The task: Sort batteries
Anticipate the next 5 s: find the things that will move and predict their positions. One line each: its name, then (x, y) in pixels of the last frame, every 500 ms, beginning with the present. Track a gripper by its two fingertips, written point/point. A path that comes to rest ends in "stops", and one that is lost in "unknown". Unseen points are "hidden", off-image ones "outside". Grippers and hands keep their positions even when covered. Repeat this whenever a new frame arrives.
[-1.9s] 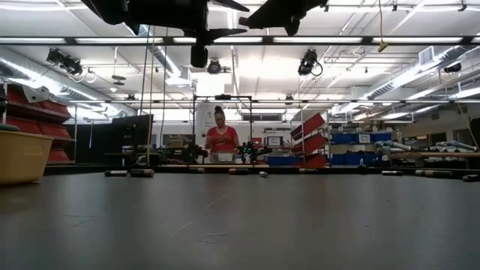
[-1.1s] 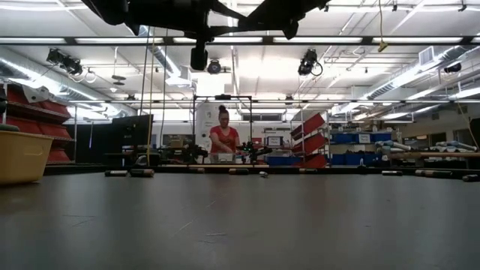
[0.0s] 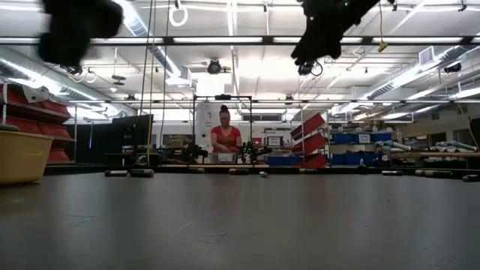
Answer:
robot's left gripper: (90, 49)/(92, 42) outside outside outside (32, 76)/(43, 67) (174, 45)/(181, 29) (224, 54)/(232, 39) (231, 59)/(237, 47) (231, 52)/(235, 40) (228, 61)/(232, 50) (225, 63)/(228, 54)
robot's right gripper: (292, 57)/(295, 63) (279, 55)/(282, 63) (276, 49)/(279, 57) (276, 48)/(279, 56) (274, 45)/(277, 53) (273, 40)/(276, 49) (297, 43)/(298, 49) (408, 109)/(410, 111) (437, 125)/(439, 126) (388, 127)/(392, 130) (378, 134)/(381, 134)

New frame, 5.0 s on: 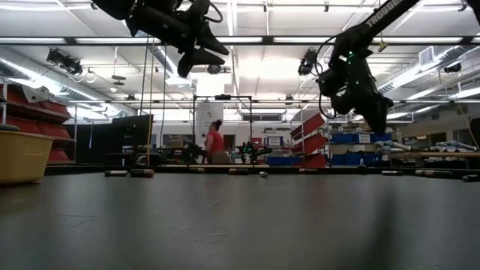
robot's left gripper: (225, 63)/(228, 54) (225, 63)/(228, 54) (225, 63)/(228, 54) (226, 61)/(230, 51) (235, 73)/(239, 62) (257, 76)/(260, 65) (258, 72)/(260, 60) (258, 71)/(260, 59) stops
robot's right gripper: (378, 134)/(381, 134) (398, 145)/(401, 145) (418, 153)/(418, 152) (424, 139)/(420, 138) (391, 141)/(394, 141) (411, 143)/(421, 139) (396, 155)/(410, 154) (429, 149)/(442, 147) (418, 152)/(430, 153) (431, 160)/(443, 162) (439, 164)/(450, 165)

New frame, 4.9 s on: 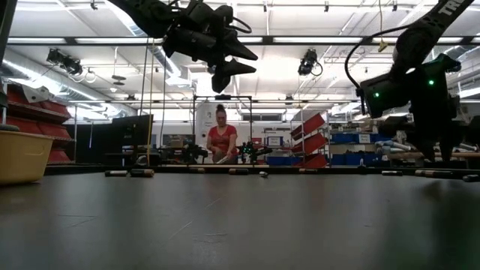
black and copper battery: (439, 174) (439, 174) (432, 174) (426, 174) stops
robot's left gripper: (255, 70)/(257, 58) (256, 69)/(257, 57) (258, 66)/(259, 55) (259, 64)/(260, 52) stops
robot's right gripper: (437, 161)/(448, 162) (437, 177)/(449, 178) (415, 178)/(425, 179) (417, 178)/(417, 178) (382, 151)/(382, 151) (367, 125)/(367, 125) (402, 153)/(427, 156) (409, 166)/(432, 170) (421, 167)/(442, 170) (418, 171)/(437, 173) (425, 179)/(437, 179)

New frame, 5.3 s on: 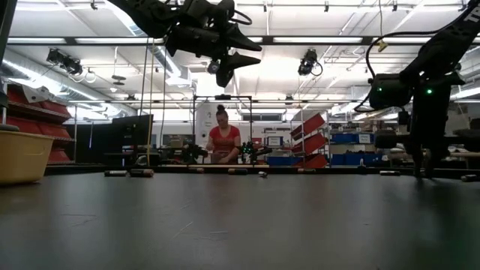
black and copper battery: (424, 174) (409, 174) (396, 174) (390, 174) (388, 174) (386, 171) (353, 130) (311, 48) (288, 26) (271, 19) (266, 18)
robot's left gripper: (260, 61)/(261, 49) (260, 61)/(261, 49) (260, 61)/(261, 49) (260, 61)/(261, 49) (260, 60)/(261, 48) (260, 60)/(261, 48) (260, 61)/(261, 49) (267, 38)/(267, 24) (271, 37)/(271, 20) (272, 27)/(272, 15) (273, 25)/(273, 20)
robot's right gripper: (423, 180)/(426, 180) (412, 167)/(413, 167) (391, 158)/(396, 158) (377, 175)/(397, 175) (385, 179)/(388, 179) (383, 175)/(385, 175) (344, 135)/(346, 135) (300, 37)/(301, 39) (275, 16)/(275, 18) (256, 16)/(256, 18) (259, 13)/(259, 16)

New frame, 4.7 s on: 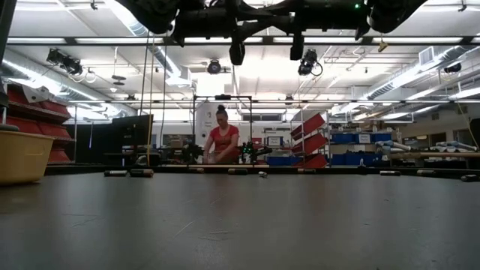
black and copper battery: (264, 16) (267, 19) (239, 23) (218, 26) hidden hidden (32, 94) (20, 98) (17, 108) (14, 113) (10, 123)
robot's left gripper: (272, 24)/(272, 18) (273, 26)/(273, 20) (270, 29)/(270, 24) (161, 59)/(160, 54) (14, 79)/(10, 72) outside (36, 94)/(41, 90) (0, 102)/(10, 100) outside/(7, 116) (12, 118)/(23, 116) outside/(8, 121)
robot's right gripper: (257, 12)/(257, 14) (259, 13)/(259, 18) (262, 10)/(263, 24) (291, 26)/(294, 37) (297, 33)/(301, 43) (297, 33)/(302, 44) (297, 31)/(301, 42) (295, 20)/(297, 32) (294, 10)/(295, 23) (294, 9)/(295, 22) (295, 5)/(295, 19)

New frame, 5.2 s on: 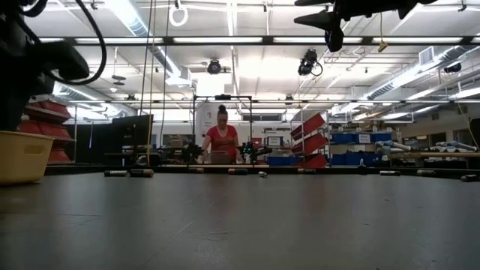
robot's left gripper: outside/(6, 132) outside outside outside (103, 93)/(116, 82) (159, 72)/(168, 62) (186, 79)/(192, 68) (216, 88)/(221, 75) (217, 86)/(221, 73) (214, 87)/(218, 75) (213, 90)/(218, 77)
robot's right gripper: (295, 5)/(295, 18) (295, 3)/(295, 17) (295, 3)/(295, 17) (295, 4)/(295, 18) (295, 7)/(295, 21) (295, 41)/(297, 48) (366, 114)/(371, 117) (414, 140)/(425, 141) (411, 132)/(428, 134) (476, 143)/(476, 144) (474, 152)/(463, 152)

